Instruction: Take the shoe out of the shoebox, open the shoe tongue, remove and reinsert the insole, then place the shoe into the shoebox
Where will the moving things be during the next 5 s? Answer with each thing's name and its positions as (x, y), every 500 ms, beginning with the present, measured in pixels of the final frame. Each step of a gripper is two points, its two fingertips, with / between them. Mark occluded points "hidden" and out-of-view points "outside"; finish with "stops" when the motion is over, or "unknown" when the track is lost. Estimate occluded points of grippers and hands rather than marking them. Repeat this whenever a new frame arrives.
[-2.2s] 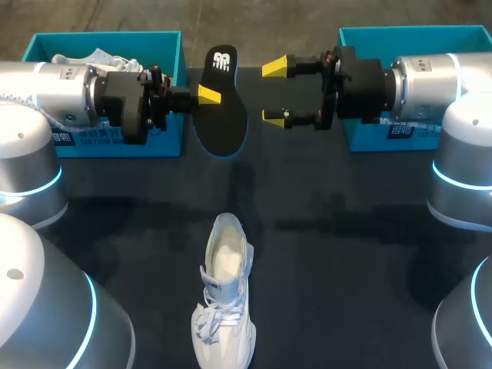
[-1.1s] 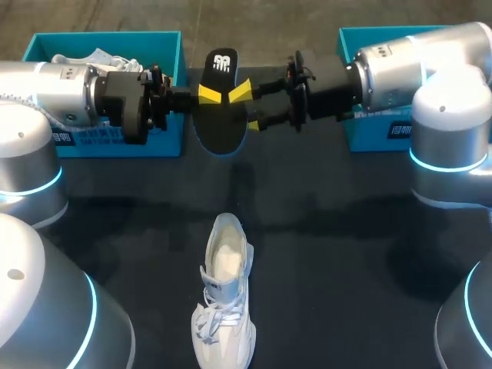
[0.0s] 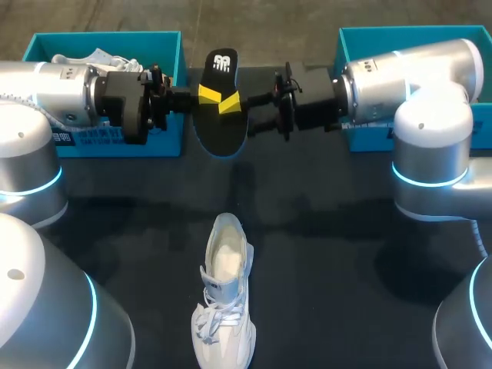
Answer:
black insole with white logo: (220, 108) (221, 107) (221, 107) (230, 101) (235, 98) (239, 99) (250, 109) (251, 122) (252, 135) (249, 147) (245, 158)
robot's left gripper: (220, 100)/(220, 102) (220, 100)/(220, 102) (220, 99)/(220, 106) (200, 93)/(198, 124) (182, 97)/(177, 133) (188, 101)/(179, 140) (180, 129)/(162, 171) (182, 141)/(158, 182) (187, 166)/(167, 205) (190, 186)/(172, 222) (192, 193)/(173, 230)
robot's right gripper: (219, 111)/(223, 126) (219, 114)/(222, 121) (221, 115)/(222, 116) (231, 112)/(231, 113) (236, 111)/(237, 112) (240, 113)/(240, 113) (253, 134)/(254, 134) (253, 142)/(254, 143) (254, 158)/(254, 158) (247, 188)/(248, 187) (245, 188)/(245, 188)

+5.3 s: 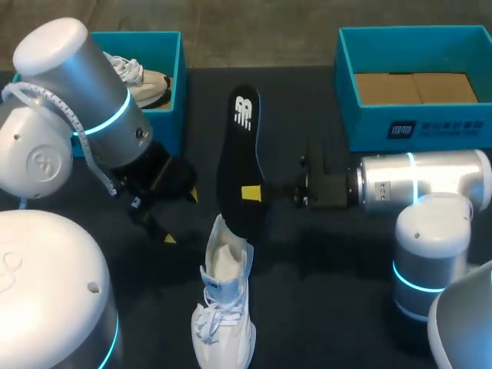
black insole with white logo: (242, 165) (236, 172) (230, 175) (227, 175) (225, 179) (224, 183) (223, 184) (220, 186) stops
robot's left gripper: (191, 203)/(172, 239) (196, 212)/(176, 247) (199, 213)/(177, 248) (199, 217)/(179, 251) (195, 221)/(174, 254) (194, 225)/(174, 258) (195, 227)/(175, 260) (194, 230)/(174, 263) stops
robot's right gripper: (242, 193)/(243, 193) (235, 201)/(235, 201) (229, 204)/(229, 203) (226, 205)/(226, 204) (225, 209)/(225, 208) (222, 212)/(223, 211) (223, 214)/(223, 213) (219, 216)/(220, 215) stops

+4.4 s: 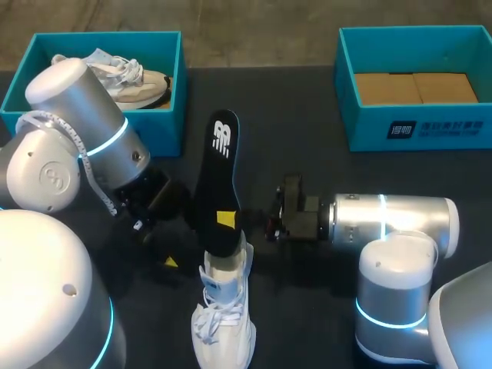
black insole with white logo: (218, 187) (217, 186) (221, 187) (220, 186) (220, 186) (225, 190) (227, 193) (226, 194) (226, 195) (224, 199) (228, 206)
robot's right gripper: (218, 217)/(218, 216) (216, 216)/(216, 216) (220, 218)/(220, 218) (220, 216)/(220, 216) (220, 216)/(220, 215) (223, 220)/(224, 219) (225, 221)/(226, 221) (224, 223)/(225, 222) (226, 224)/(226, 223) (224, 227)/(225, 227) (227, 233)/(227, 233)

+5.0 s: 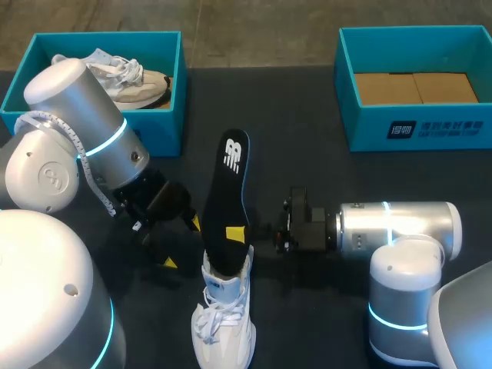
black insole with white logo: (228, 206) (226, 216) (227, 224) (227, 227) (226, 224) (223, 220) stops
robot's right gripper: (227, 233)/(227, 233) (225, 245)/(226, 244) (224, 252)/(224, 252) (223, 257)/(224, 256) (223, 254)/(224, 253) (222, 251)/(223, 247) (220, 250)/(222, 245) (218, 250)/(220, 244) (216, 248)/(219, 240) (207, 240)/(211, 232) (207, 230)/(208, 229)

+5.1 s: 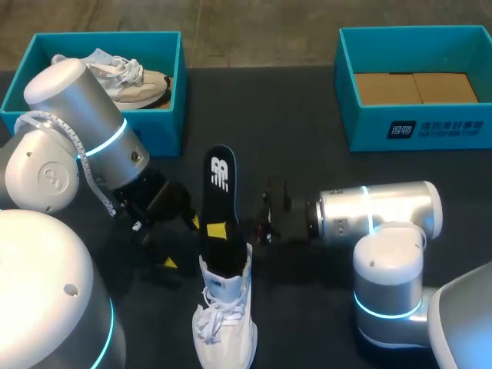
black insole with white logo: (223, 219) (225, 228) (224, 242) (222, 247) (224, 246) (224, 247) (225, 257) (224, 268) (224, 266) (223, 269) (223, 279)
robot's right gripper: (208, 231)/(208, 230) (211, 240)/(212, 239) (211, 254)/(211, 254) (208, 260)/(210, 257) (208, 248)/(211, 244) (212, 238)/(213, 237) (214, 248)/(215, 248) (214, 261)/(214, 260) (209, 252)/(213, 246) (212, 240)/(213, 239) (212, 252)/(213, 251)

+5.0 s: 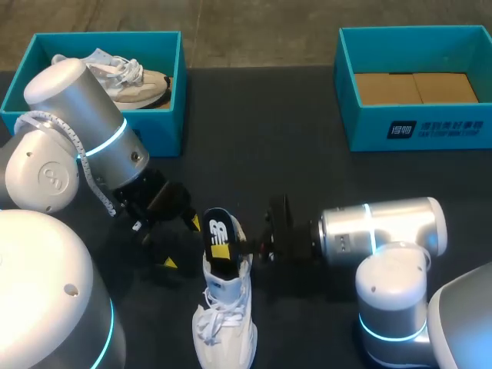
black insole with white logo: (223, 279) (223, 281) (224, 283) (224, 289) (224, 295) (224, 295) (225, 293) (225, 296) (225, 302) (225, 301) (225, 297)
robot's right gripper: (212, 252)/(213, 251) (213, 258)/(214, 258) (211, 245)/(215, 241) (217, 243)/(217, 242) (215, 256)/(216, 255) (211, 248)/(215, 245) (211, 240)/(215, 237) (217, 242)/(217, 242) (214, 256)/(215, 255) (212, 248)/(219, 243) (213, 243)/(222, 235)

